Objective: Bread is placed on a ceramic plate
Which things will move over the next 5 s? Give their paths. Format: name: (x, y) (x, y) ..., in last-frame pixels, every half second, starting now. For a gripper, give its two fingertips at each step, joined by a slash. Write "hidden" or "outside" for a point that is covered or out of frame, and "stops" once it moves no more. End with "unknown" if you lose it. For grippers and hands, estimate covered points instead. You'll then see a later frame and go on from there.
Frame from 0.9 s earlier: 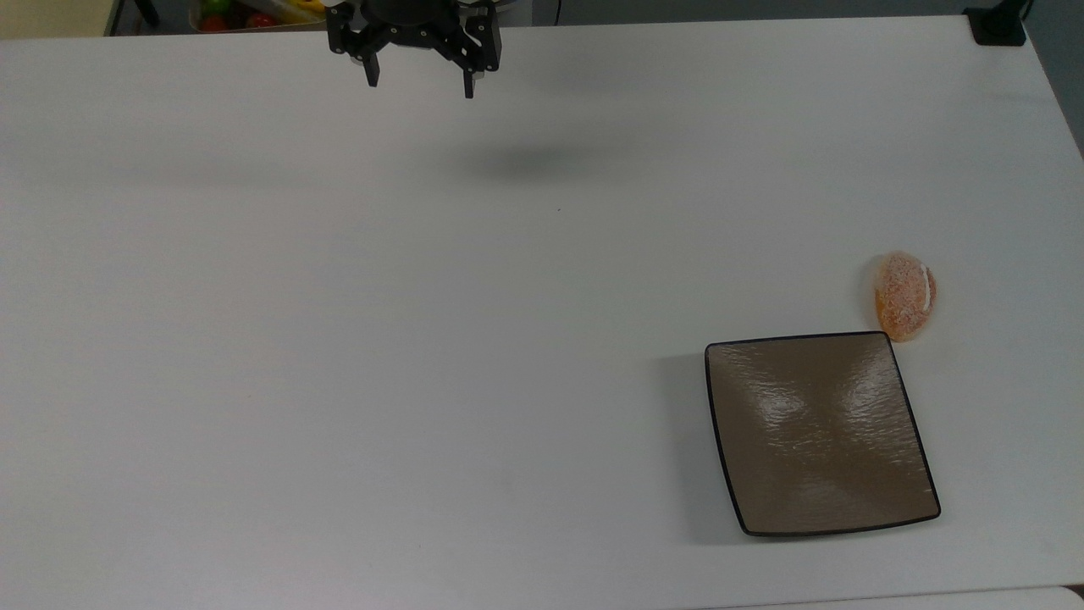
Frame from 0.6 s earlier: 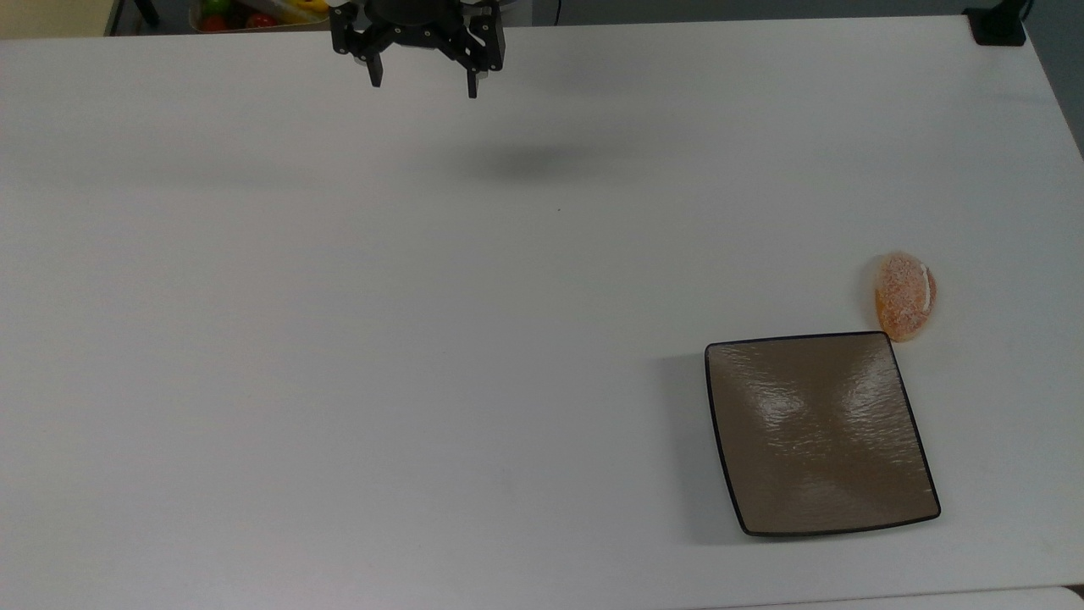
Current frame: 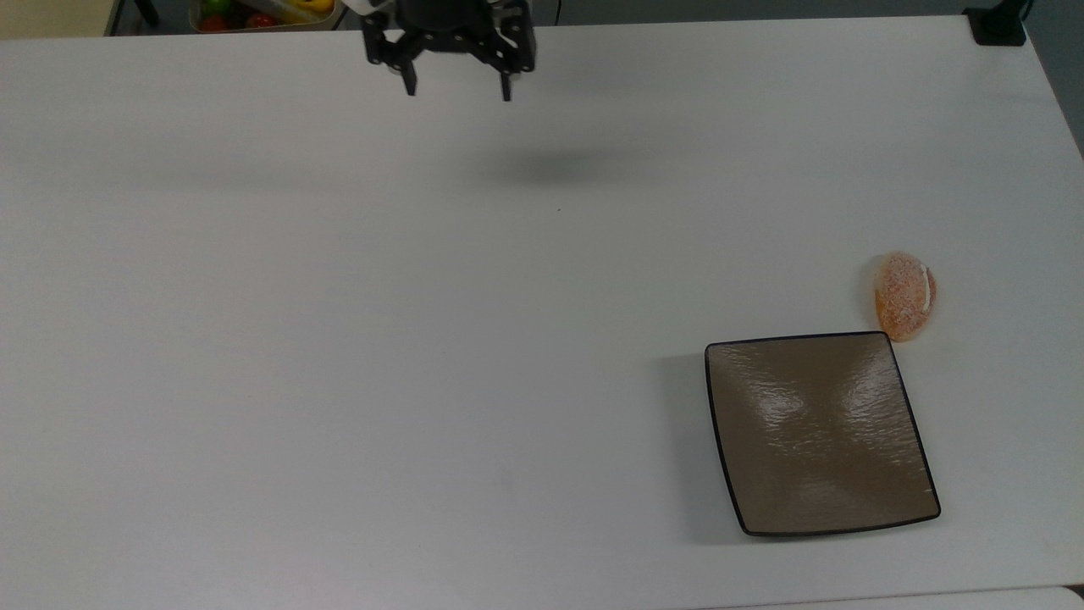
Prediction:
orange bread roll: (904, 297) (904, 297) (904, 297) (904, 297) (904, 297) (904, 297) (903, 300) (919, 303) (922, 313) (890, 344) (859, 366)
gripper: (415, 89)/(502, 94) (585, 113)/(674, 118) (763, 191)/(852, 195) (843, 226)/(930, 220) (867, 268)/(949, 260) (871, 281)/(948, 271) (889, 290)/(923, 287) (906, 294)/(930, 292) (925, 291)/(952, 289) (882, 330)/(912, 330) (843, 358)/(877, 359)

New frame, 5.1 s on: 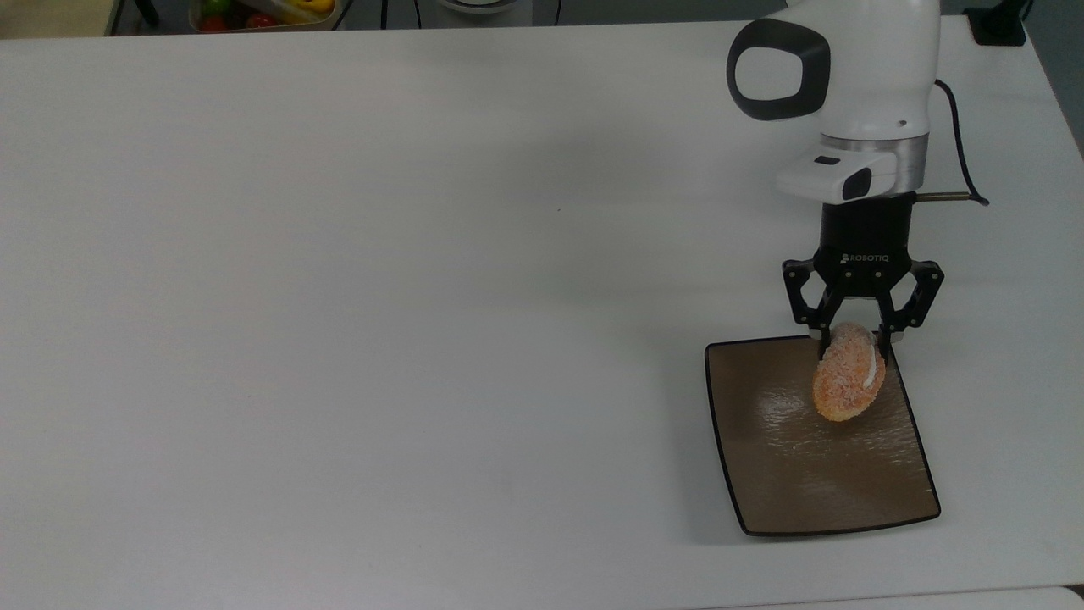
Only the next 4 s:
orange bread roll: (850, 373) (836, 379) (829, 385) (824, 393) stops
gripper: (829, 360)/(876, 362) (807, 366)/(867, 369) (803, 364)/(871, 368) (797, 361)/(878, 366) (790, 349)/(883, 356) (711, 254)/(795, 262) (624, 132)/(708, 131) (429, 63)/(520, 70) (401, 67)/(491, 77)

